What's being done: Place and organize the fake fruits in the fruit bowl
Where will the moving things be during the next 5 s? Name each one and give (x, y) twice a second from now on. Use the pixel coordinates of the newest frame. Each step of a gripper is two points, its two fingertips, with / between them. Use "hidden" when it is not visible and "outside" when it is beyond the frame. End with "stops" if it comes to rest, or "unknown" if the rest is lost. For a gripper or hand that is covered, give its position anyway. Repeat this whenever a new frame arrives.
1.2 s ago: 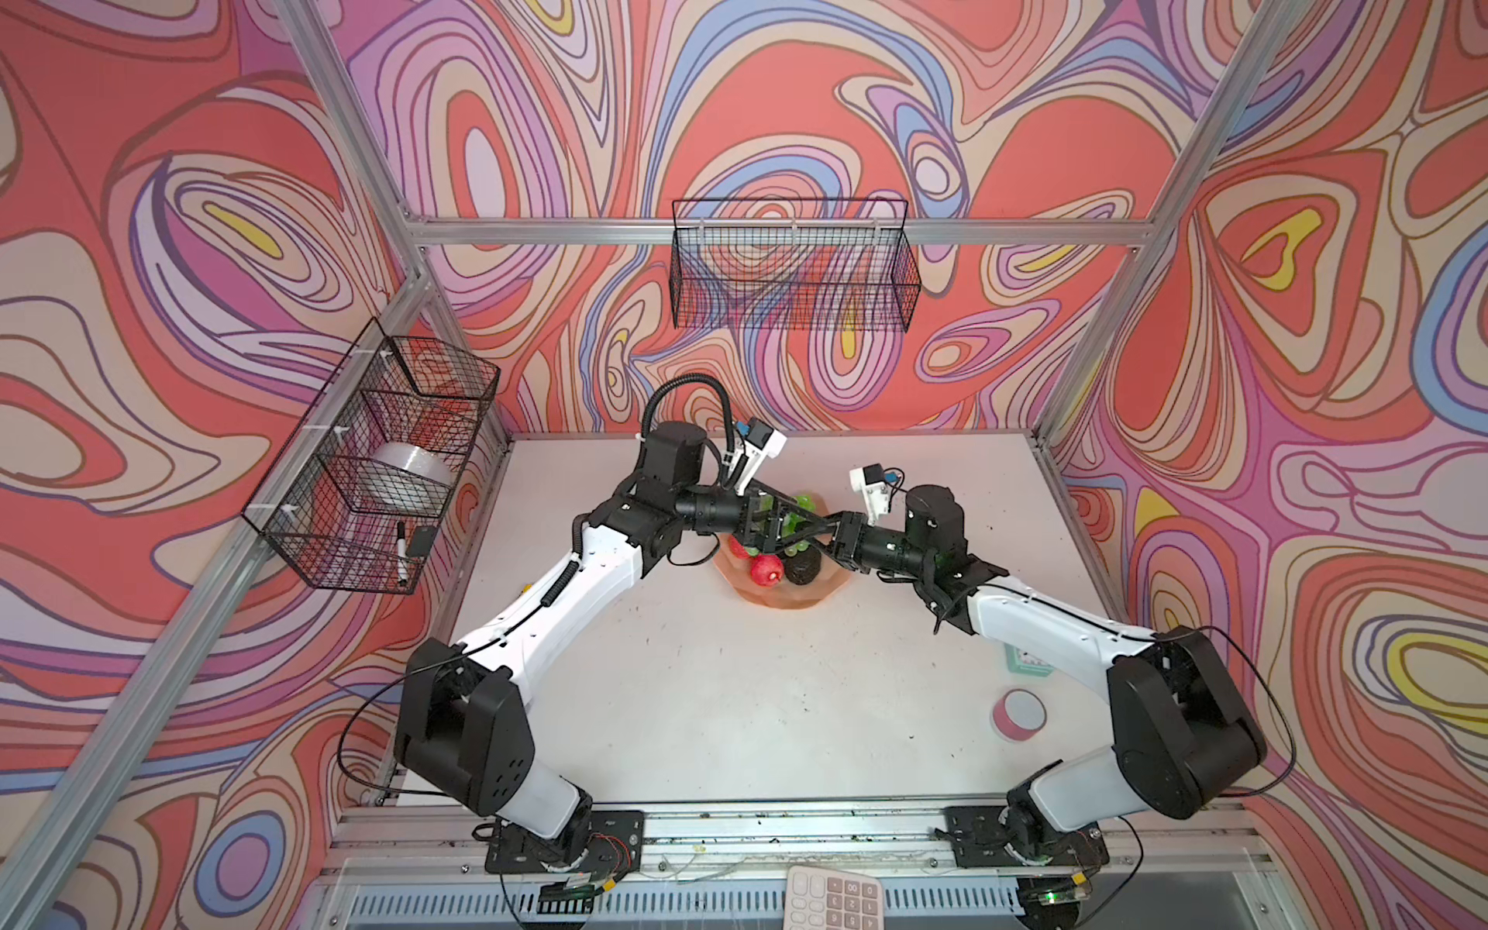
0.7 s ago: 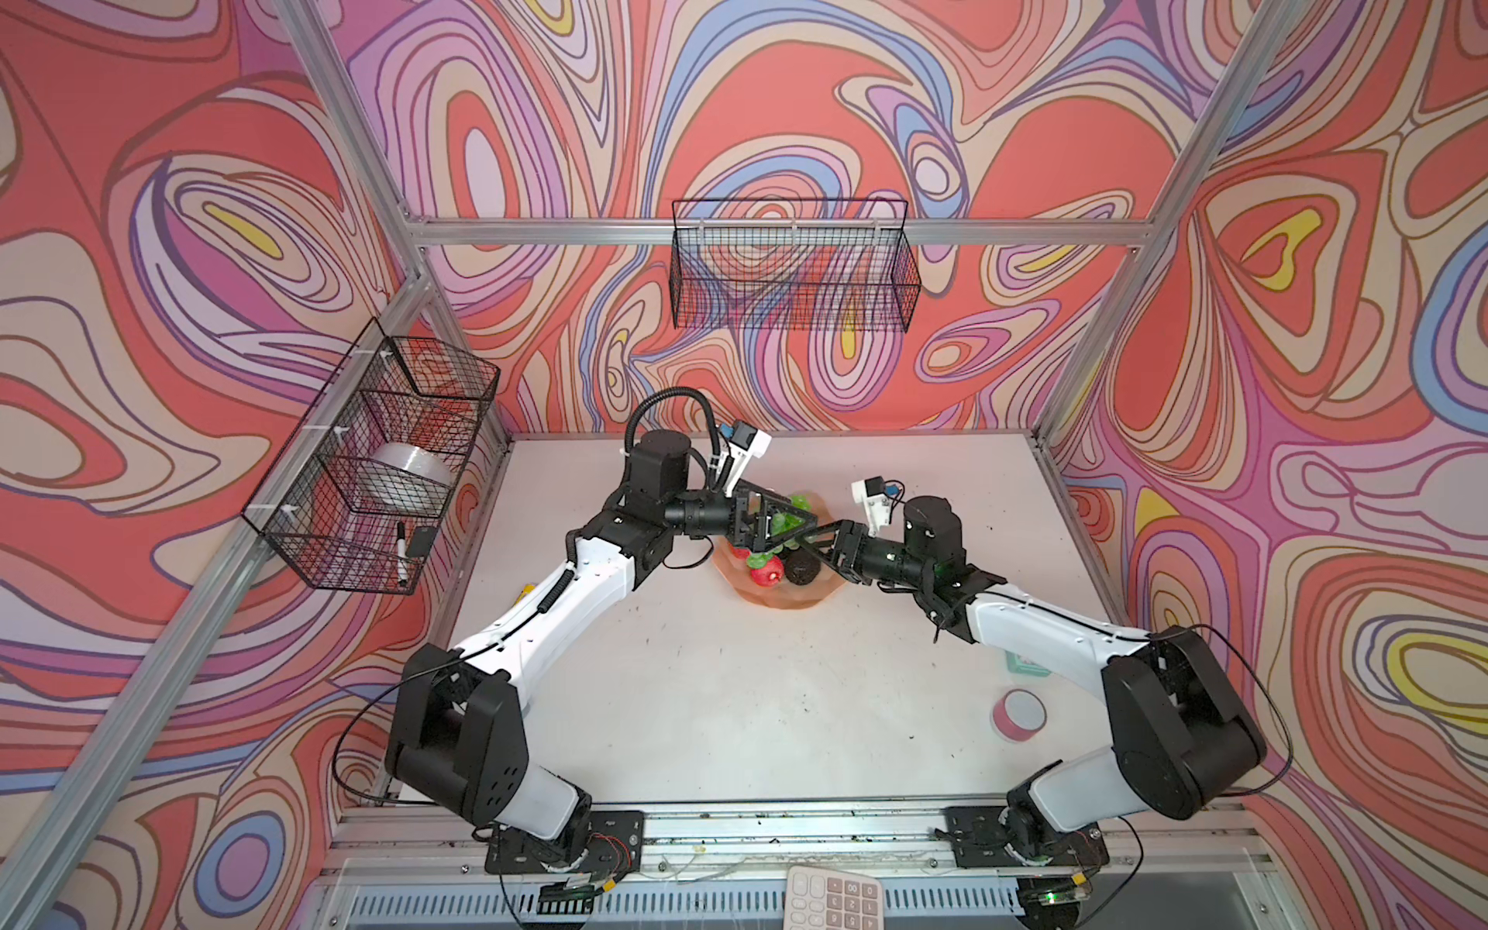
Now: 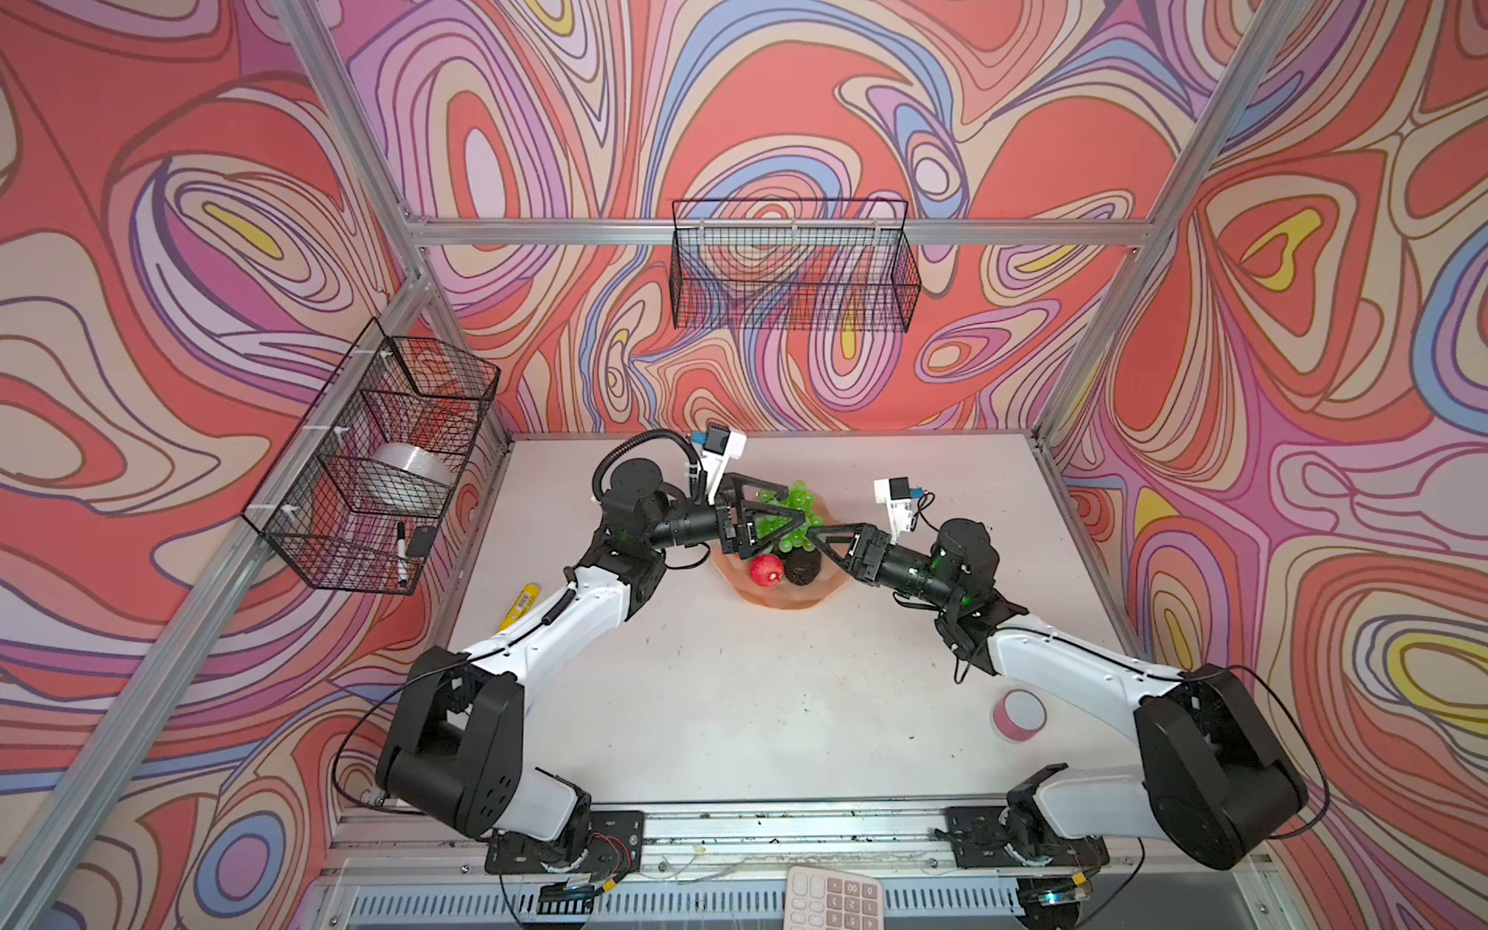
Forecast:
green grape bunch: (788, 514) (793, 512) (793, 514) (793, 516) (795, 514) (788, 527) (779, 542) stops
robot's left gripper: (788, 493)/(802, 518) (793, 495)/(800, 517) (793, 500)/(795, 519) (794, 503)/(794, 522) (789, 506)/(794, 530) (735, 486)/(773, 518) (658, 490)/(718, 513) (585, 536)/(652, 540) (554, 611)/(616, 604) (565, 574)/(624, 570) (558, 577)/(615, 570)
robot's right gripper: (808, 532)/(819, 542) (800, 517)/(816, 519) (783, 522)/(797, 518) (778, 518)/(782, 516) (786, 514)/(790, 514) (788, 529)/(794, 531) (775, 541)/(798, 548) (800, 524)/(841, 530) (916, 518)/(967, 527) (940, 541)/(992, 548) (933, 547)/(984, 550)

